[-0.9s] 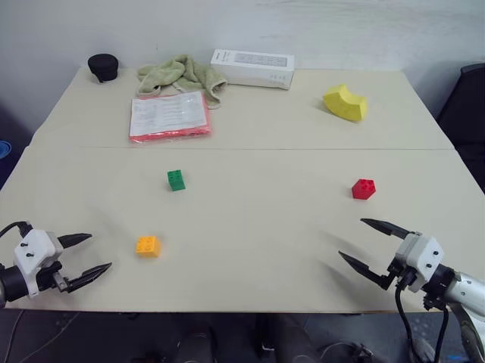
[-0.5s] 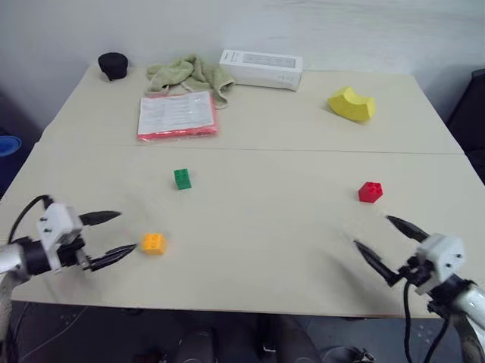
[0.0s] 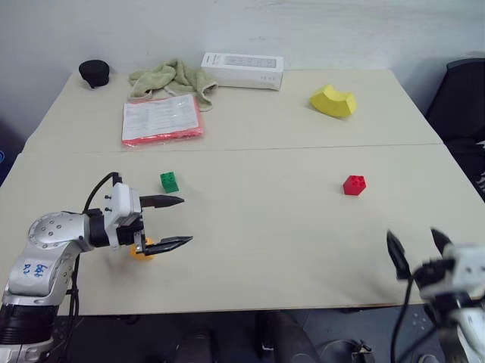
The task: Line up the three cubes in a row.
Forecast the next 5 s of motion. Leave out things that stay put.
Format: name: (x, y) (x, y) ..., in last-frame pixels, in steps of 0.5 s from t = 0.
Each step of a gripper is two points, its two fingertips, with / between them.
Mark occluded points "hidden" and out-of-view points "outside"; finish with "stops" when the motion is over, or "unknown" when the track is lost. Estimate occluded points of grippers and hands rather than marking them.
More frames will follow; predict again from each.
red toy brick: (354, 185) (360, 187) (322, 196) (296, 228) (298, 233) (300, 238) stops
green toy brick: (169, 182) (172, 181) (174, 181) (179, 179) (180, 179) (181, 179) (183, 178) (187, 176) (225, 202) (252, 226) (254, 230)
orange toy brick: (142, 250) (145, 248) (147, 247) (150, 245) (152, 244) (153, 243) (154, 242) (155, 242) (162, 244) (169, 245) (170, 245)
left gripper: (185, 200)/(193, 237) (197, 198)/(207, 235) (201, 196)/(211, 233) (191, 191)/(202, 226) (169, 179)/(184, 208) (147, 167)/(166, 190) (165, 165)/(180, 188) (187, 171)/(194, 187) (226, 197)/(227, 212) (254, 219)/(251, 236) (255, 223)/(253, 240)
right gripper: (431, 228)/(389, 231) (385, 193)/(359, 194) (319, 186)/(308, 197) (291, 211)/(288, 232) (305, 199)/(296, 226) (320, 186)/(304, 221) (328, 185)/(308, 221) (331, 189)/(309, 224) (343, 202)/(324, 239) (350, 210)/(333, 247) (350, 209)/(332, 246)

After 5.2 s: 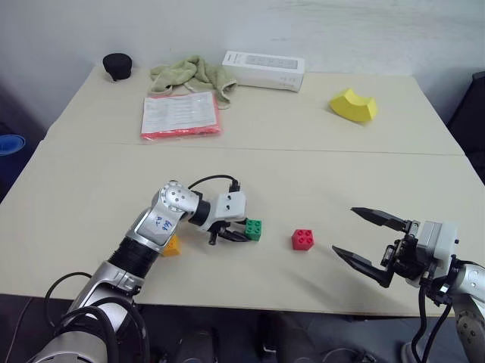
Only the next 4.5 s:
green toy brick: (253, 230) (254, 237) (251, 236) (249, 235) (245, 236) (252, 236) stops
orange toy brick: (170, 245) (171, 246) (170, 246) (167, 247) (162, 250) (170, 246) (173, 246) (206, 230) stops
left gripper: (255, 223)/(252, 240) (255, 230)/(252, 247) (251, 222)/(248, 247) (220, 204)/(218, 237) (135, 202)/(143, 233) (121, 238)/(130, 267) (175, 237)/(178, 258) (209, 221)/(209, 240) (196, 222)/(196, 242) (155, 226)/(153, 256)
right gripper: (350, 209)/(332, 246) (349, 209)/(330, 246) (349, 208)/(330, 245) (343, 205)/(326, 242) (324, 205)/(311, 246) (306, 214)/(300, 260) (316, 219)/(309, 263) (325, 217)/(315, 261) (335, 217)/(325, 261) (368, 216)/(359, 261)

